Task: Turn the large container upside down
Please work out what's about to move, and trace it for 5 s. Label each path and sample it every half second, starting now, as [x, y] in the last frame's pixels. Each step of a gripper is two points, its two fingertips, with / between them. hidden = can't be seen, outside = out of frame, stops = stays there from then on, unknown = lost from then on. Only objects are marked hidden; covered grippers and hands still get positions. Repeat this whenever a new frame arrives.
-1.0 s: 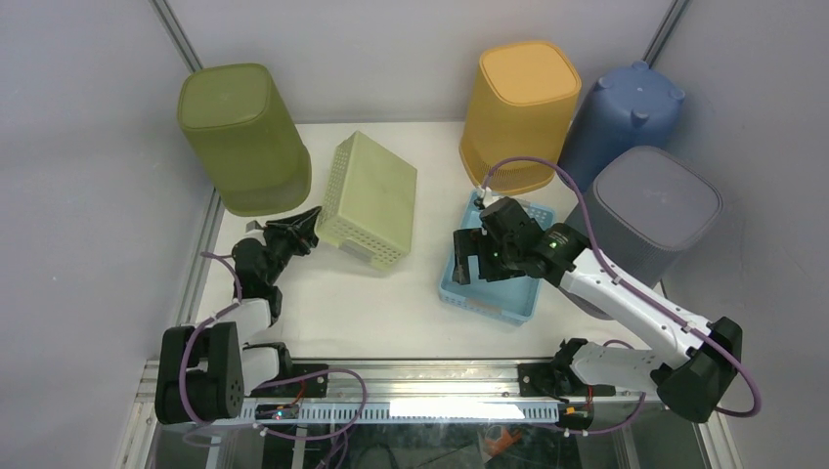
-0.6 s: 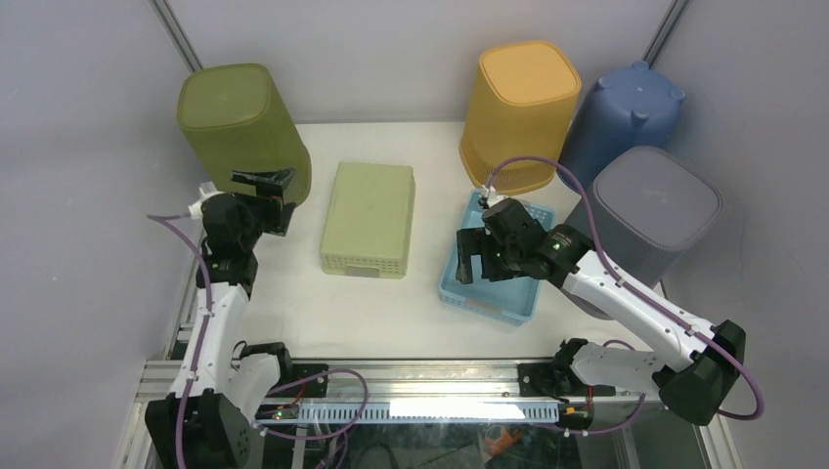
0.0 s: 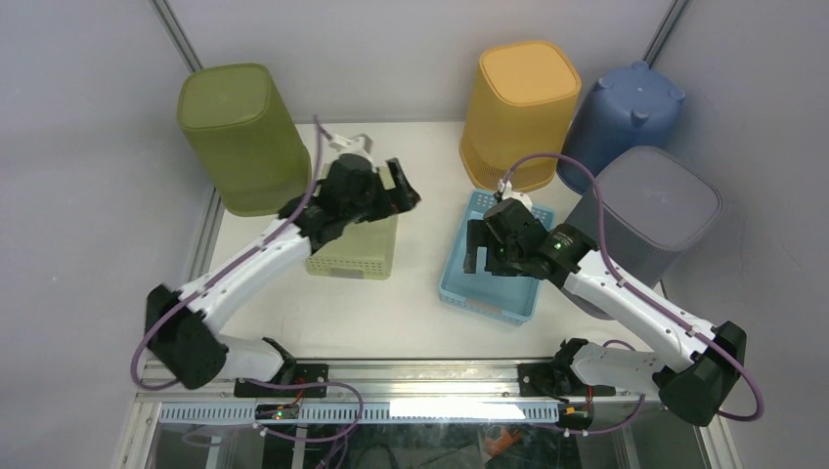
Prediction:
light green perforated basket: [354, 222] [338, 219] [329, 218] stops
light blue perforated basket: [496, 259] [496, 259] [496, 259] [481, 250] [395, 250] [396, 271] [429, 269] [444, 269] [435, 277] stops
robot's left gripper: [381, 206]/[415, 196] [377, 239]/[412, 235] [316, 251]/[351, 237] [313, 220]/[349, 207] [300, 192]/[338, 179] [308, 195]/[345, 183] [319, 196]/[356, 185] [326, 202]/[362, 191] [332, 205]/[367, 195] [335, 204]/[371, 194] [329, 119]/[368, 108]
robot's right gripper: [467, 264]/[506, 265] [468, 258]/[508, 262] [437, 241]/[472, 245] [436, 244]/[436, 244] [371, 238]/[371, 238] [396, 260]/[396, 260] [446, 257]/[447, 262] [463, 259]/[467, 269] [480, 281]/[496, 303] [466, 224]/[496, 240] [484, 108]/[534, 116]

